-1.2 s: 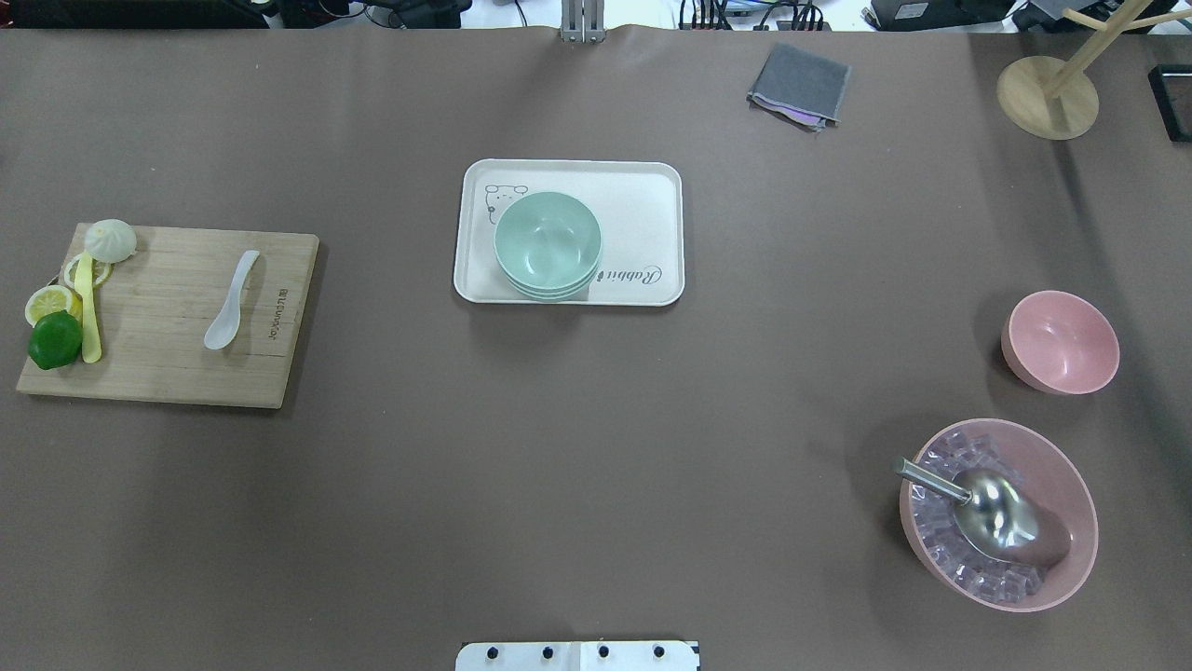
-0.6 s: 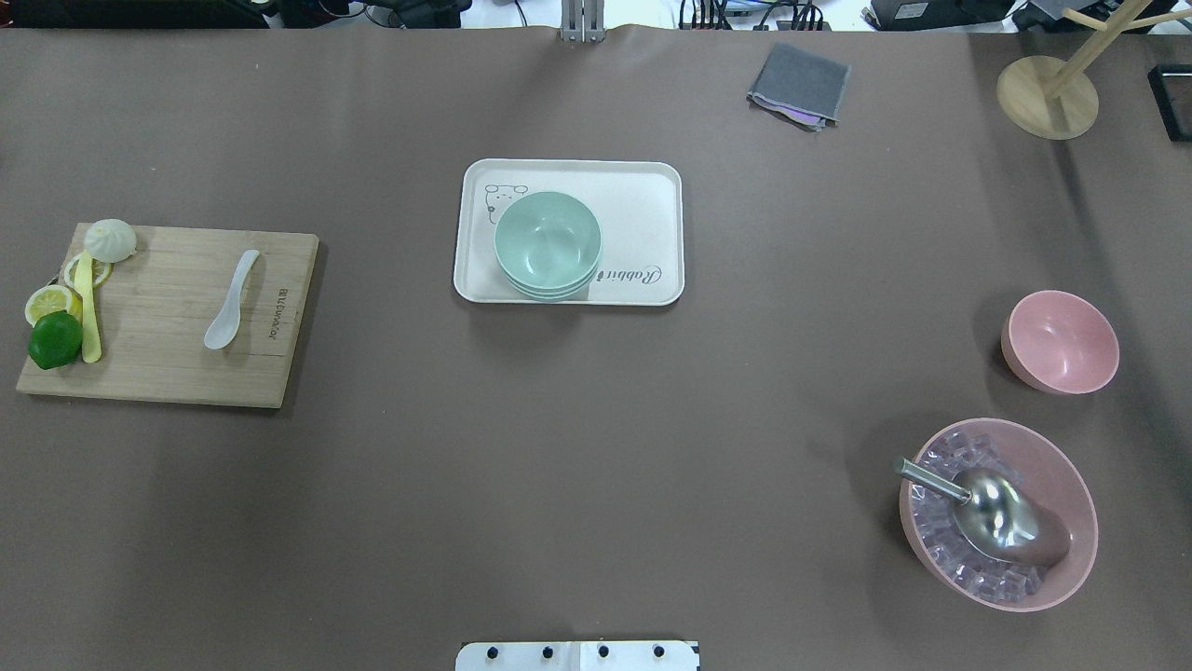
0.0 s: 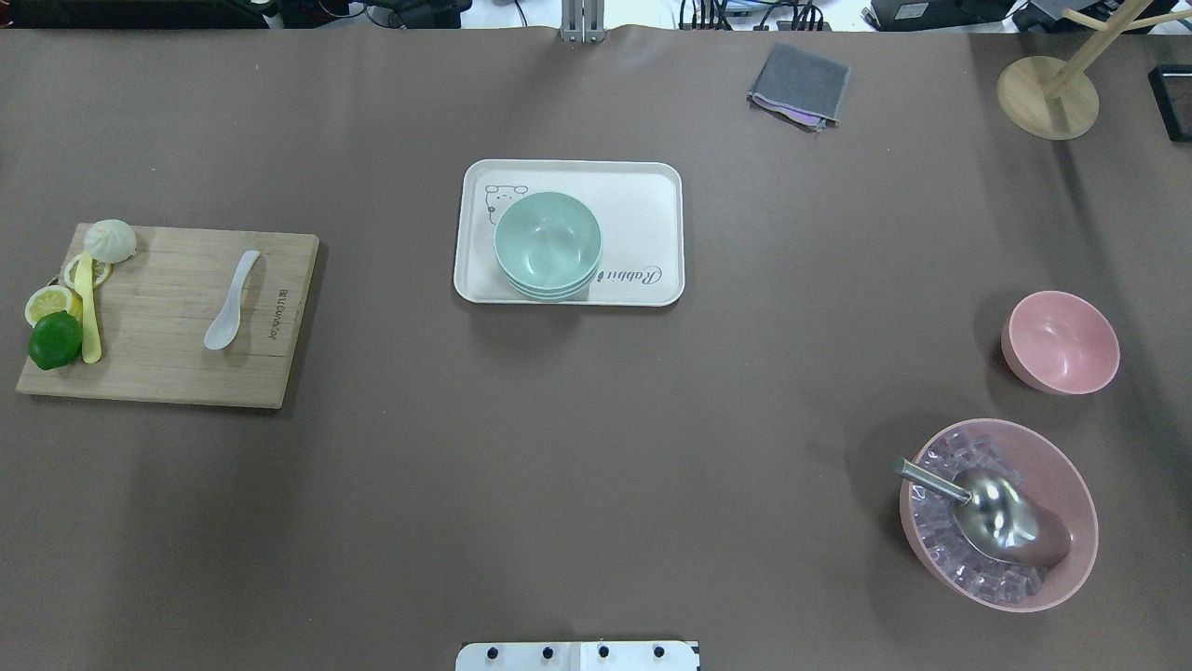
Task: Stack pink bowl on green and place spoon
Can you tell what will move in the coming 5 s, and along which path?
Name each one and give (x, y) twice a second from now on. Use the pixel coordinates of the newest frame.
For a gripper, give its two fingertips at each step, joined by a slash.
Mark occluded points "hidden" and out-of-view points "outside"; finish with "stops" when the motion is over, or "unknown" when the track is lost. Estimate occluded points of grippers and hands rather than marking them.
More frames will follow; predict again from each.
small pink bowl: (1060, 343) (1060, 343) (1060, 343) (1060, 343) (1060, 343) (1057, 342) (1022, 313) (861, 166) (746, 199) (630, 233) (559, 237)
white ceramic spoon: (229, 306) (229, 306) (229, 306) (229, 306) (229, 306) (229, 306) (229, 306) (229, 306) (236, 310) (243, 315) (274, 308)
robot's left gripper: outside outside outside outside/(52, 202) (18, 221)/(84, 205) (37, 228)/(104, 212) (119, 259)/(185, 250) (180, 279)/(237, 275) (213, 279)/(255, 278) (231, 287)/(262, 286) (276, 281)/(281, 281)
robot's right gripper: outside outside (1142, 233)/outside (1094, 258)/(1153, 252) (1072, 303)/(1127, 296) (1081, 335)/(1101, 333) (1048, 304)/(1051, 304) (902, 178)/(905, 179) (718, 202)/(721, 203) (641, 259)/(644, 260) (614, 260)/(617, 261)

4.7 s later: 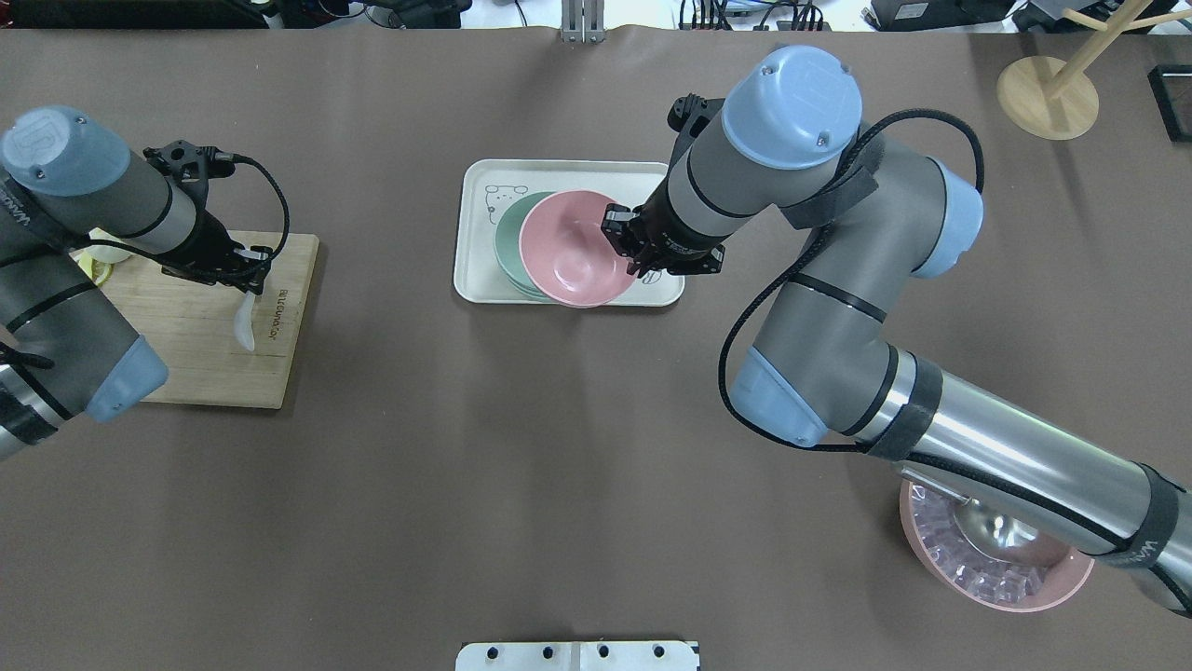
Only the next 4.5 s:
small pink bowl: (579, 248) (549, 232) stops
white ceramic spoon: (246, 317) (303, 297) (390, 255) (511, 231) (559, 229) (544, 226) stops
robot's left gripper: (253, 286)/(258, 286) (308, 267)/(313, 266) (407, 219)/(412, 217) (518, 205)/(522, 203) (550, 199)/(556, 197) (411, 218)/(467, 209) (108, 200)/(176, 208) outside outside outside
robot's right gripper: (630, 267)/(633, 268) (600, 248)/(603, 249) (582, 238)/(606, 247) (662, 194)/(728, 220) (756, 163)/(821, 191) (819, 154)/(885, 176) (996, 162)/(1063, 161) (1153, 161)/outside outside outside

